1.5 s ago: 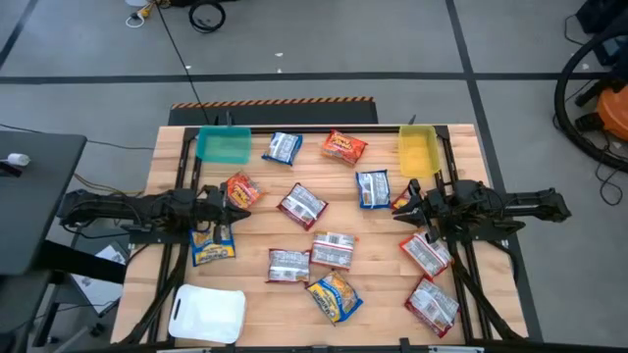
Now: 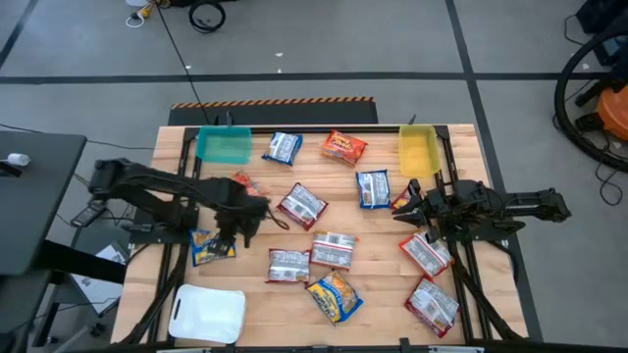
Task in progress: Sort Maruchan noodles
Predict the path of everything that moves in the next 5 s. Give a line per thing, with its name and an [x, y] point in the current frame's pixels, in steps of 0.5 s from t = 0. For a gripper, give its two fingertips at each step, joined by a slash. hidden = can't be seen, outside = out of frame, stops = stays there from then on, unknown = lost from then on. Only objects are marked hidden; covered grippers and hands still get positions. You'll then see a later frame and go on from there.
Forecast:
blue and yellow chip bag: [212, 244] [212, 244] [211, 243] [213, 235] [208, 250] [184, 297] [174, 315] [178, 315] [181, 314] stops
robot's left gripper: [235, 234]/[230, 245] [235, 234]/[223, 242] [227, 244]/[219, 247] [231, 232]/[230, 233] [210, 245]/[211, 245] [179, 288]/[180, 288] [171, 302]/[172, 303] [168, 305]/[170, 305] [170, 308]/[173, 308] [177, 293]/[188, 298] [275, 259]/[274, 272]
robot's right gripper: [393, 217]/[391, 213] [393, 217]/[391, 213] [393, 217]/[391, 213] [393, 217]/[391, 213] [393, 217]/[391, 213] [393, 213]/[392, 208] [394, 208]/[393, 204] [397, 201]/[395, 199] [397, 201]/[395, 199] [398, 200]/[396, 199] [378, 205]/[377, 204]

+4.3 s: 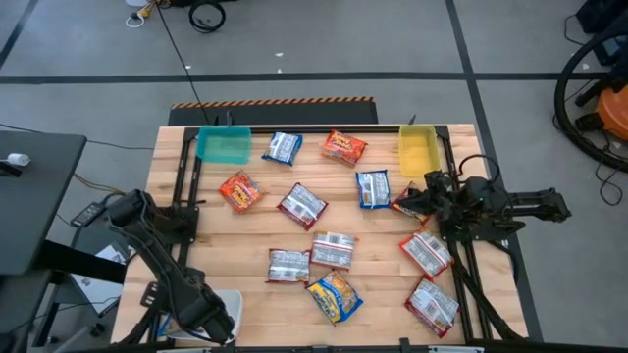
blue and yellow chip bag: [335, 297] [335, 297] [335, 297] [335, 297] [335, 297] [337, 296] [338, 294] [331, 297] [298, 300] [259, 305] [220, 309]
robot's left gripper: [162, 308]/[171, 311] [226, 268]/[230, 279] [316, 265]/[310, 277] [324, 302]/[318, 314] [354, 305]/[349, 317] [352, 301]/[345, 317] [348, 306]/[345, 311] [342, 305]/[342, 305] [284, 302]/[284, 302] [237, 312]/[237, 312] [222, 305]/[222, 305]
robot's right gripper: [398, 203]/[396, 202] [388, 201]/[387, 200] [369, 227]/[369, 225] [371, 290]/[371, 288] [391, 320]/[391, 317] [391, 314]/[392, 311] [392, 314]/[393, 311] [391, 312]/[392, 310] [383, 301]/[384, 298] [377, 293]/[378, 290] [377, 293]/[378, 290]

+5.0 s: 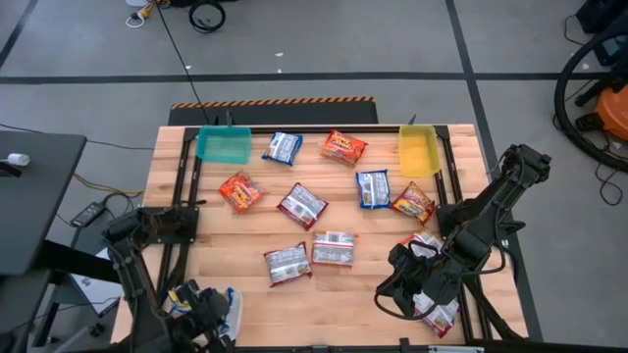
blue chip bag with white label: [373, 189] [373, 189] [373, 189] [373, 189] [373, 189] [373, 189] [373, 189] [373, 189] [363, 188] [330, 205] [326, 220]
robot's left gripper: [222, 305]/[222, 305] [230, 319]/[230, 319] [231, 314]/[231, 314] [229, 316]/[229, 316] [224, 304]/[229, 314] [273, 257]/[276, 270] [283, 234]/[287, 246] [258, 220]/[264, 233] [238, 218]/[243, 232] [248, 214]/[252, 229] [307, 216]/[304, 243]
robot's right gripper: [377, 293]/[378, 290] [375, 289]/[376, 286] [372, 282]/[373, 279] [368, 276]/[369, 274] [361, 268]/[362, 265] [370, 216]/[371, 214] [382, 210]/[383, 199] [385, 206]/[386, 195] [369, 204]/[370, 203] [335, 205]/[335, 205] [330, 225]/[330, 225]

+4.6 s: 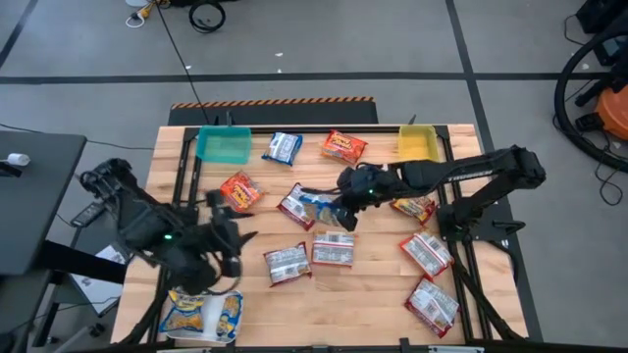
blue chip bag with white label: [323, 208] [327, 223] [331, 239] [326, 241] [274, 261] [222, 292] [209, 307] stops
robot's left gripper: [257, 214]/[260, 230] [318, 220]/[312, 246] [326, 224]/[320, 248] [319, 235]/[317, 242] [258, 239]/[260, 244] [203, 299]/[207, 302] [205, 304]/[209, 306] [193, 313]/[197, 316] [209, 311]/[218, 314] [232, 265]/[242, 270] [278, 161]/[287, 169]
robot's right gripper: [330, 206]/[330, 206] [329, 230]/[329, 230] [330, 246]/[330, 246] [325, 239]/[325, 236] [335, 205]/[337, 192] [331, 223]/[332, 211] [335, 241]/[336, 229] [341, 249]/[342, 237] [344, 258]/[343, 245] [359, 240]/[357, 226] [371, 202]/[372, 189]

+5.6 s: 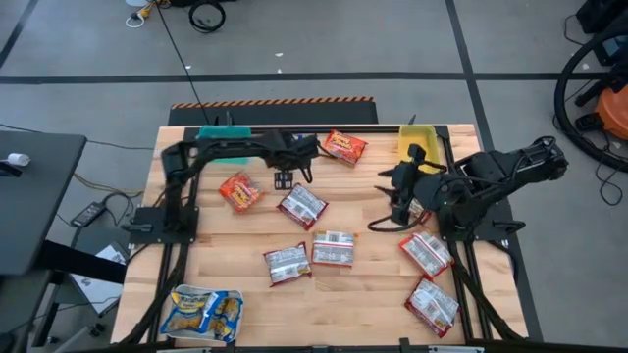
blue and yellow chip bag: [185, 312] [185, 312] [185, 312] [185, 312] [185, 312] [186, 312] [192, 313] [210, 313] stops
blue and yellow chip bag: [230, 318] [230, 318] [230, 318] [230, 318] [230, 318] [230, 318] [235, 317] [257, 314] stops
blue chip bag with white label: [211, 311] [211, 311] [211, 311] [211, 311] [211, 311] [211, 311] [219, 311] [242, 313] stops
blue chip bag with white label: [283, 148] [280, 147] [275, 152] [257, 190] [206, 276] [185, 310] [193, 319] [214, 319] [215, 317] [214, 316] [211, 314]
white plastic tray: [204, 315] [204, 315] [204, 315] [204, 315] [204, 315] [204, 315] [210, 315] [230, 314] stops
robot's left gripper: [286, 156]/[286, 172] [277, 146]/[278, 161] [276, 152]/[276, 153] [261, 195]/[262, 196] [200, 272]/[201, 272] [182, 314]/[183, 314] [190, 321]/[191, 322] [210, 318]/[211, 318] [195, 300]/[205, 304] [191, 312]/[201, 316] [193, 320]/[195, 321]
robot's right gripper: [375, 186]/[379, 174] [376, 158]/[382, 147] [375, 145]/[383, 135] [367, 160]/[371, 149] [360, 182]/[361, 170] [371, 241]/[369, 228] [382, 299]/[379, 288] [374, 300]/[373, 289] [364, 288]/[363, 278] [362, 286]/[361, 275] [359, 282]/[359, 272]

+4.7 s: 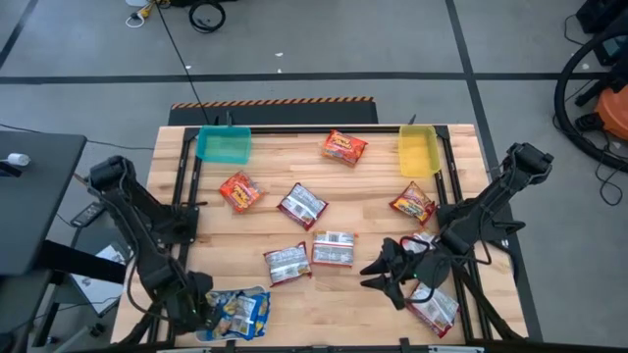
blue and yellow chip bag: [256, 315] [254, 315] [249, 314] [245, 313] stops
blue chip bag with white label: [242, 315] [239, 315] [236, 315] [232, 315] [230, 314] stops
blue chip bag with white label: [213, 316] [209, 313] [207, 315] [205, 316] [205, 314] [204, 315] [200, 314] [199, 312] [198, 310] stops
white plastic tray: [230, 314] [226, 313] [222, 313] [217, 314] stops
robot's left gripper: [194, 321]/[203, 326] [183, 312]/[183, 312] [178, 315]/[183, 319] [181, 310]/[191, 316] [180, 304]/[181, 304] [188, 304]/[188, 304] [202, 299]/[208, 303] [228, 312]/[233, 320] [211, 309]/[215, 316] [236, 213]/[243, 220] [250, 192]/[260, 200]
robot's right gripper: [360, 283]/[360, 273] [357, 281]/[357, 271] [354, 276]/[354, 266] [352, 275]/[352, 265] [352, 275]/[352, 265] [352, 276]/[351, 266] [351, 273]/[351, 263] [349, 267]/[349, 257] [350, 266]/[351, 256] [353, 231]/[355, 219] [355, 212]/[357, 196]

